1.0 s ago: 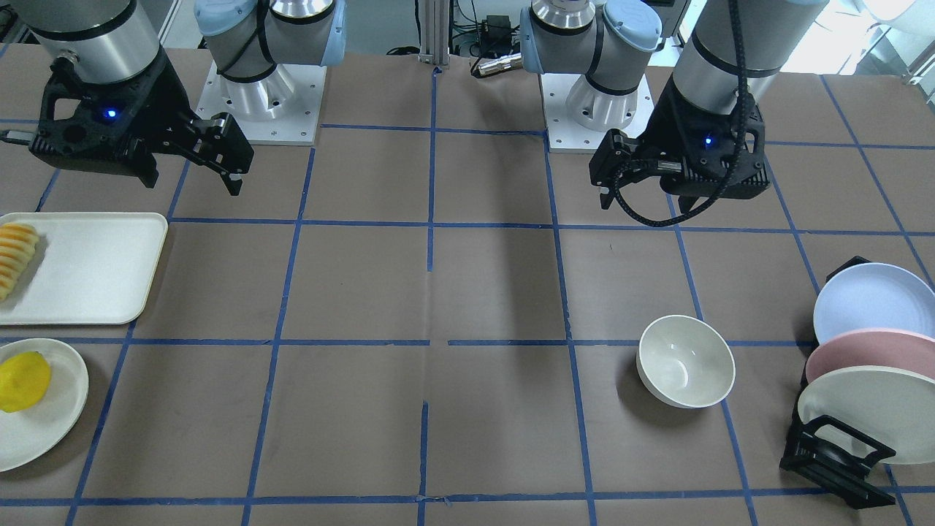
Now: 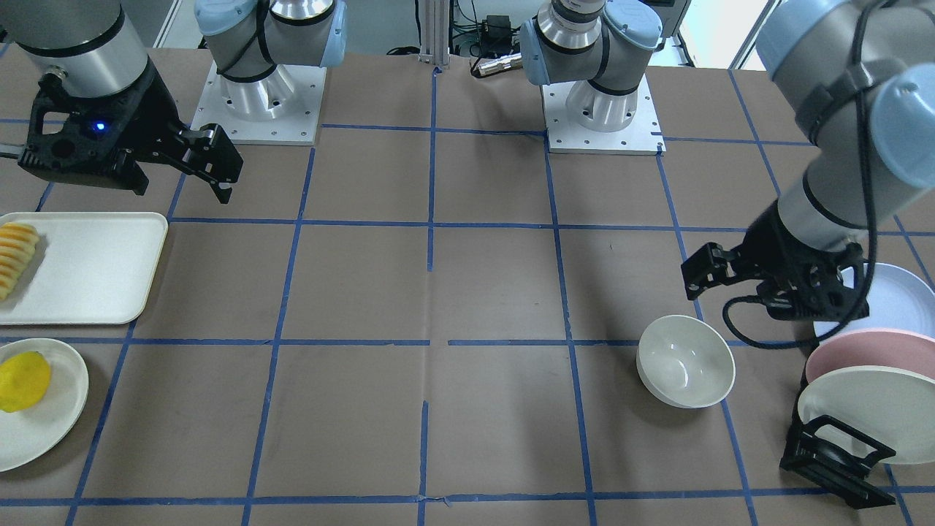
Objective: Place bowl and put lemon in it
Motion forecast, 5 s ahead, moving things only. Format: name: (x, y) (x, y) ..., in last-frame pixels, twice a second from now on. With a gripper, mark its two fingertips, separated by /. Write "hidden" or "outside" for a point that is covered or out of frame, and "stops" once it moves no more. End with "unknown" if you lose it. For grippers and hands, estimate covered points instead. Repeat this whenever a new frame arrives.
white bowl: (685, 361) (685, 361) (685, 361) (665, 359) (626, 355) (587, 350) (519, 343) (440, 334) stops
yellow lemon: (22, 381) (22, 381) (22, 381) (21, 381) (18, 381) (15, 381) (17, 368) (20, 349) (106, 326) (215, 302) (296, 305)
robot's left gripper: (753, 291)/(688, 289) (773, 347)/(717, 345) (740, 352)/(691, 350) (723, 361)/(694, 359) (710, 366)/(710, 366) (649, 360)/(649, 360) (528, 344)/(528, 344) (471, 340)/(471, 340) (471, 344)/(471, 344) (482, 343)/(473, 342) (572, 305)/(514, 298)
robot's right gripper: (224, 199)/(147, 192) (154, 250)/(77, 241) (47, 326)/outside (19, 364)/outside (28, 380)/outside (38, 382)/outside (21, 381)/outside (35, 349)/outside (124, 321)/(75, 317) (243, 298)/(195, 294) (339, 280)/(294, 276)

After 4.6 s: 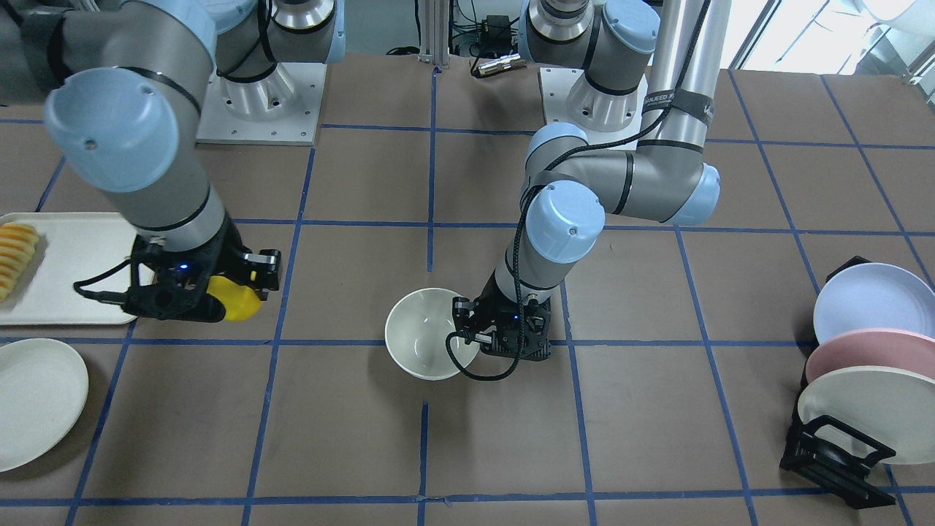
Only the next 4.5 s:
yellow lemon: (234, 298) (309, 306) (383, 314) (425, 322) (433, 328) (433, 331) stops
robot's left gripper: (491, 343)/(474, 340) (590, 291)/(527, 283) (646, 216)/(576, 210) (661, 210)/(591, 203) (668, 209)/(598, 204) (670, 209)/(599, 203) (672, 209)/(600, 203) (668, 201)/(596, 194) stops
robot's right gripper: (263, 294)/(215, 290) (350, 280)/(305, 276) (419, 307)/(377, 306) (445, 320)/(406, 318) (451, 322)/(414, 321) (452, 325)/(413, 324) (458, 329)/(403, 327) (390, 312)/(327, 305) (299, 252)/(229, 244) (257, 194)/(183, 195)

